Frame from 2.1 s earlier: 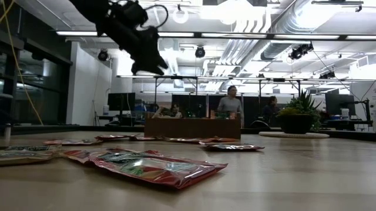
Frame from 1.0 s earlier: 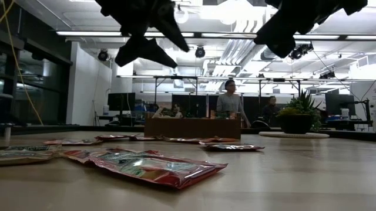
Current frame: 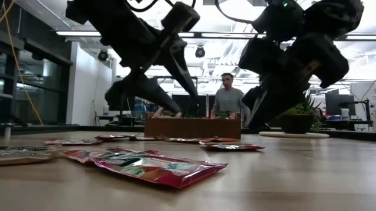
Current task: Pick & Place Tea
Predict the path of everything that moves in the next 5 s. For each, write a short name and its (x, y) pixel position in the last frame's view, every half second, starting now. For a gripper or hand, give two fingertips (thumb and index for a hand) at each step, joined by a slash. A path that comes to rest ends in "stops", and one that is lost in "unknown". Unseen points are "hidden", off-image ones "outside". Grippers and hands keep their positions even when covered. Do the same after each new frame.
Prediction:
red tea packet: (233, 147) (234, 142) (231, 141) (231, 141) (231, 141) (232, 135) (208, 98) (180, 66) (178, 86) (182, 94) (186, 102)
hand on the left: outside outside outside outside outside outside (59, 121)/(55, 123) (53, 122)/(49, 124) (43, 121)/(39, 123) (53, 122)/(49, 124) (62, 122)/(59, 124)
hand on the right: outside outside outside outside outside outside outside (82, 124)/(85, 126) (79, 122)/(82, 125) (91, 122)/(94, 125) (103, 122)/(106, 124)
robot's left gripper: (182, 93)/(199, 77) (186, 114)/(204, 97) (205, 120)/(223, 101) (212, 117)/(229, 98) (213, 115)/(215, 114) (214, 114)/(214, 114) (197, 69)/(197, 69) (176, 46)/(176, 46) (173, 69)/(173, 69) (184, 77)/(184, 77) (187, 82)/(187, 82)
robot's right gripper: (250, 127)/(250, 127) (254, 147)/(254, 147) (250, 146)/(250, 146) (250, 146)/(250, 146) (249, 146)/(249, 146) (245, 115)/(245, 115) (263, 32)/(263, 32) (257, 41)/(257, 41) (251, 41)/(251, 41) (251, 43)/(251, 43) (253, 46)/(253, 46)

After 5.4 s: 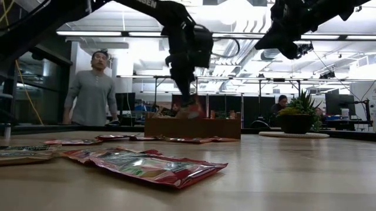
red tea packet: (189, 109) (190, 110) (190, 111) (189, 119) hidden hidden hidden hidden hidden hidden hidden
hand on the left: (69, 123)/(67, 125) (61, 123)/(58, 125) (52, 124)/(49, 126) (58, 122)/(55, 125) (55, 122)/(51, 126) (49, 123)/(45, 126) (48, 124)/(43, 127) (117, 86)/(125, 94) (88, 92)/(92, 100) outside outside
hand on the right: (113, 122)/(116, 124) (111, 122)/(113, 124) (108, 121)/(110, 124) (126, 122)/(130, 124) (124, 122)/(128, 124) (120, 122)/(124, 125) (122, 121)/(128, 125) (118, 76)/(128, 86) (88, 86)/(97, 101) outside outside
robot's left gripper: (188, 90)/(188, 90) (189, 93)/(189, 93) (189, 93)/(189, 93) (187, 94)/(186, 94) (186, 95)/(185, 94) (187, 77)/(188, 76) (170, 46)/(171, 45) (135, 23)/(135, 23) (87, 44)/(87, 44) (68, 66)/(68, 66) (68, 62)/(68, 62)
robot's right gripper: (254, 47)/(254, 47) (255, 47)/(255, 47) (255, 47)/(255, 47) (255, 47)/(255, 47) (256, 47)/(256, 47) (252, 38)/(252, 38) (246, 24)/(246, 24) (242, 23)/(242, 23) (238, 33)/(238, 33) (204, 25)/(204, 25) (194, 56)/(194, 56)

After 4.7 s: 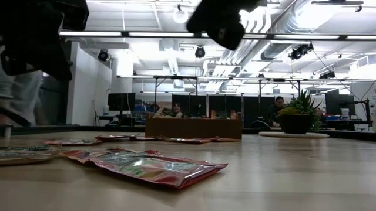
red tea packet: (159, 169) (159, 169) (159, 169) (159, 169) (154, 170) (131, 168) (121, 161) (125, 158) (128, 158) (131, 162) (135, 167)
red tea packet: (112, 156) (112, 156) (112, 156) (112, 156) (111, 156) (109, 155) (102, 151) (98, 149) stops
robot's left gripper: (70, 57)/(70, 57) (65, 74)/(65, 74) (82, 72)/(82, 72) (81, 56)/(81, 56) (81, 39)/(81, 39) (80, 43)/(80, 43) (69, 58)/(69, 58) (54, 118)/(54, 118) (84, 136)/(86, 134) (93, 146)/(119, 117) (92, 151)/(119, 126)
robot's right gripper: (190, 29)/(190, 29) (213, 69)/(213, 69) (190, 80)/(190, 80) (183, 124)/(183, 124) (191, 181)/(191, 181) (183, 209)/(183, 209) (162, 190)/(162, 190) (168, 182)/(168, 182) (170, 183)/(170, 183) (177, 190)/(177, 190) (180, 195)/(180, 195)

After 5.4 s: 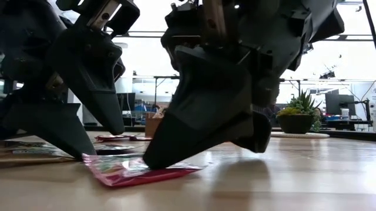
red tea packet: (138, 170) (129, 167) (120, 164) (138, 156) (183, 107) (201, 57) (197, 57) (189, 73) (193, 91) (197, 106) (196, 116)
robot's left gripper: (87, 154)/(113, 129) (83, 153)/(107, 127) (93, 142)/(93, 142) (99, 141)/(99, 141) (157, 79)/(157, 79) (191, 28)/(191, 28) (192, 40)/(192, 40) (184, 61)/(184, 61) (191, 78)/(191, 78) (192, 90)/(192, 90) (191, 99)/(191, 99)
robot's right gripper: (170, 187)/(170, 187) (142, 164)/(142, 164) (139, 163)/(139, 163) (192, 90)/(192, 90) (264, 44)/(264, 44) (301, 49)/(301, 49) (271, 52)/(271, 52) (248, 44)/(248, 44) (242, 47)/(242, 47) (239, 36)/(239, 36) (239, 32)/(239, 32)

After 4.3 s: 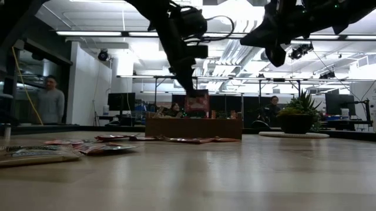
red tea packet: (197, 101) (196, 113) (197, 121) (197, 125) hidden hidden hidden hidden hidden hidden hidden
robot's left gripper: (194, 84)/(194, 84) (193, 94)/(193, 94) (194, 98)/(194, 98) (194, 98)/(195, 98) (191, 96)/(193, 98) (184, 79)/(187, 79) (187, 76)/(191, 74) (191, 91)/(196, 87) (188, 108)/(194, 105) (193, 113)/(200, 110) (187, 126)/(195, 124)
robot's right gripper: (240, 42)/(240, 42) (239, 33)/(239, 33) (240, 32)/(240, 32) (240, 32)/(240, 32) (240, 31)/(240, 31) (241, 38)/(241, 38) (238, 77)/(238, 77) (232, 110)/(232, 110) (226, 130)/(226, 130) (225, 138)/(225, 138) (227, 142)/(227, 142)

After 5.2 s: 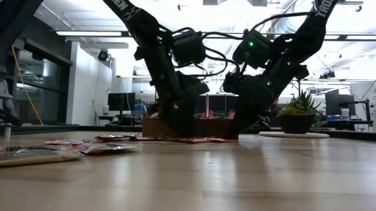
orange tea packet: (220, 140) (219, 140) (219, 141) (220, 141) (220, 141) (220, 140) (219, 134) (217, 114) (215, 94) (217, 100) (217, 109)
robot's left gripper: (187, 126)/(195, 124) (198, 122)/(208, 117) (198, 123)/(210, 114) (202, 130)/(215, 121) (203, 130)/(215, 120) (207, 127)/(208, 126) (210, 119)/(210, 119) (209, 79)/(209, 79) (211, 64)/(211, 64) (216, 80)/(216, 80) (215, 94)/(215, 94)
robot's right gripper: (228, 143)/(228, 143) (228, 143)/(228, 143) (229, 143)/(229, 143) (228, 142)/(228, 142) (226, 140)/(226, 140) (225, 140)/(225, 140) (220, 102)/(220, 102) (239, 65)/(239, 65) (245, 40)/(245, 40) (248, 38)/(248, 38) (248, 39)/(248, 39)

